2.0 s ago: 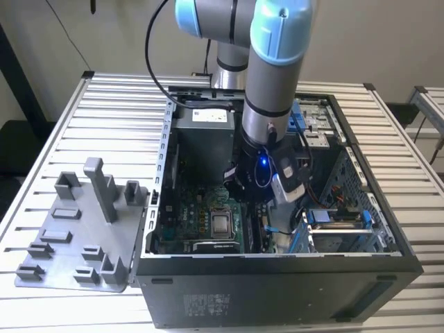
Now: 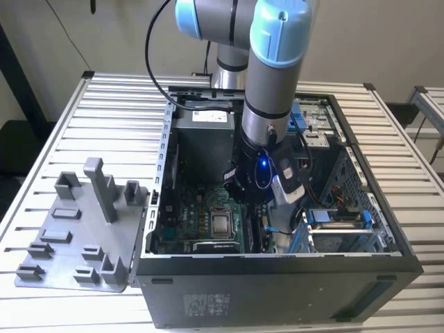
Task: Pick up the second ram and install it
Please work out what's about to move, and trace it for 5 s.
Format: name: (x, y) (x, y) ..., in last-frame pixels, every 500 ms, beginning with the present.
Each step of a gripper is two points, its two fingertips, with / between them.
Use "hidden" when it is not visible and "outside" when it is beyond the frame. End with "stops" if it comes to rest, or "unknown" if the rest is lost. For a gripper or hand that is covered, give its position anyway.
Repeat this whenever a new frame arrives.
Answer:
black two-finger gripper: (249, 213)/(254, 213) (249, 213)/(254, 213) (249, 214)/(254, 214) (249, 214)/(254, 214) (249, 215)/(254, 215) (248, 215)/(255, 215) (246, 214)/(258, 214) (246, 207)/(259, 207) (247, 200)/(260, 200) (250, 197)/(258, 197) (252, 195)/(256, 195)

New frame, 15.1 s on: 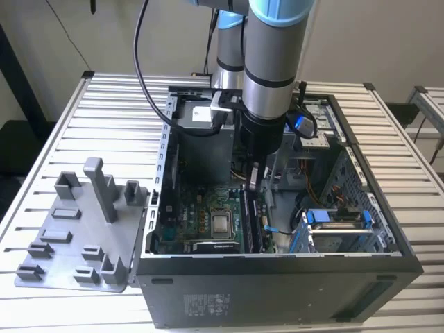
black two-finger gripper: (252, 199)/(253, 196) (252, 199)/(253, 196) (251, 201)/(252, 198) (250, 205)/(251, 202) (250, 208)/(251, 205) (250, 211)/(250, 208) (249, 214)/(250, 212) (250, 210)/(251, 207) (251, 205)/(252, 203) (252, 201)/(253, 198) (253, 197)/(254, 194)

